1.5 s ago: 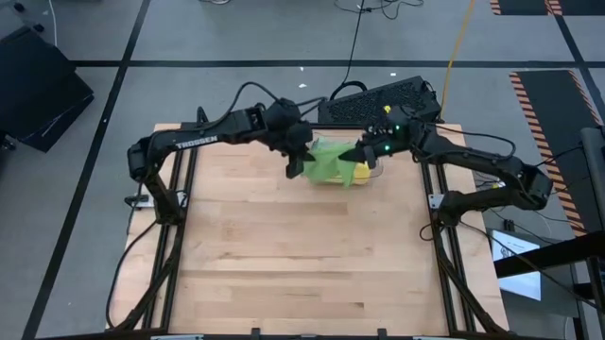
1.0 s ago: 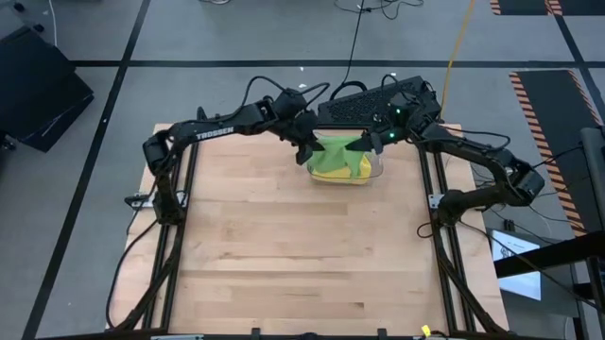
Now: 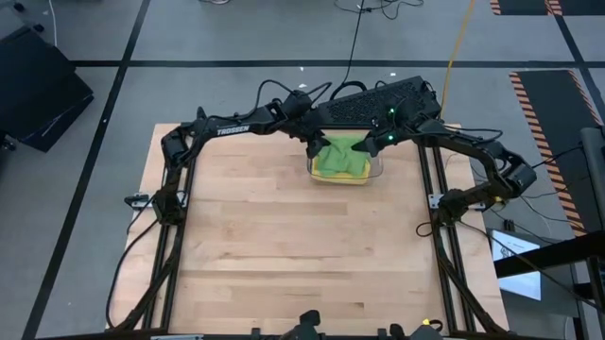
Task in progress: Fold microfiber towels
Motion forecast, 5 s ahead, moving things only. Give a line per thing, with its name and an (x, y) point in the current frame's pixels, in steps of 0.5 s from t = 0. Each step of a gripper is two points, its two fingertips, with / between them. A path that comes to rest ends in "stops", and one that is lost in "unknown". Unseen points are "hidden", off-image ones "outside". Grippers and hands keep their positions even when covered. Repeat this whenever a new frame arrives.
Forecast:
robot's left gripper: (328, 140)/(329, 143) (323, 122)/(327, 131) (333, 152)/(334, 157) (332, 151)/(333, 154) (332, 158)/(332, 159) (329, 152)/(329, 153) (334, 170)/(334, 171) (330, 162)/(331, 162) (327, 147)/(327, 147) (311, 158)/(311, 158) (289, 190)/(289, 190)
robot's right gripper: (351, 147)/(351, 147) (353, 149)/(354, 148) (356, 148)/(361, 144) (348, 139)/(351, 135) (332, 152)/(332, 152) (334, 148)/(334, 148) (343, 164)/(343, 164) (347, 164)/(347, 164) (351, 156)/(351, 156) (356, 175)/(356, 175) (366, 184)/(366, 184)

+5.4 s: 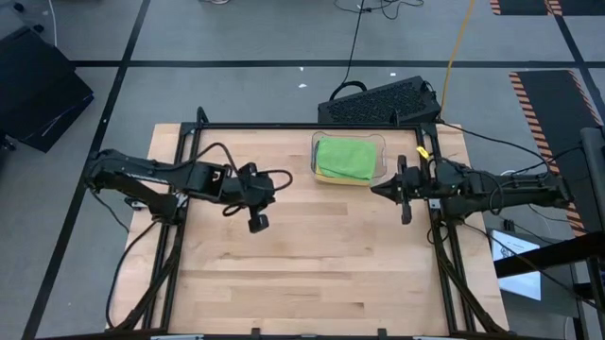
robot's left gripper: (275, 199)/(275, 201) (281, 197)/(281, 197) (290, 197)/(290, 197) (290, 197)/(290, 197) (290, 201)/(290, 201) (281, 203)/(281, 203) (260, 196)/(260, 197) (242, 199)/(242, 199) (244, 210)/(244, 210) stops
robot's right gripper: (371, 189)/(371, 189) (386, 188)/(386, 188) (380, 195)/(380, 195) (379, 197)/(379, 197) (380, 197)/(380, 197) (379, 200)/(379, 200) stops

